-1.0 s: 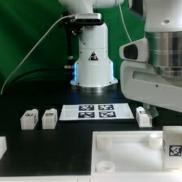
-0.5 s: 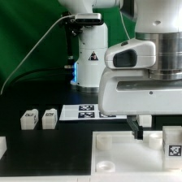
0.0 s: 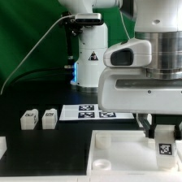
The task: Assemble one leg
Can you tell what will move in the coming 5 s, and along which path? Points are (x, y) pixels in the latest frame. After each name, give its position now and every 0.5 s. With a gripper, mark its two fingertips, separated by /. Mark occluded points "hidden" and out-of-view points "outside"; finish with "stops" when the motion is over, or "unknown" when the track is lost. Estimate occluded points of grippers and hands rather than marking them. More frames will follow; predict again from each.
white table leg with tags: (166, 147) (170, 148) (172, 148) (173, 148) (173, 148) (173, 148) (172, 148) (170, 148) (172, 149) (174, 149) (172, 149)
robot gripper: (152, 135)/(178, 136) (155, 134)/(176, 139) (164, 134)/(175, 142) (157, 130)/(180, 139) (152, 127)/(180, 133) (149, 136)/(180, 132) (151, 140)/(180, 134) (157, 139)/(180, 139) (160, 137)/(178, 145) (166, 136)/(175, 150) (168, 136)/(169, 152)

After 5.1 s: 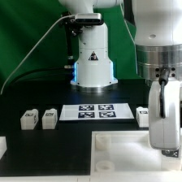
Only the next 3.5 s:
robot gripper: (168, 136)/(167, 152) (165, 127)/(180, 146) (153, 133)/(180, 144) (152, 137)/(180, 141) (161, 137)/(180, 144) (164, 135)/(171, 145) (166, 133)/(162, 146) (168, 133)/(160, 147)

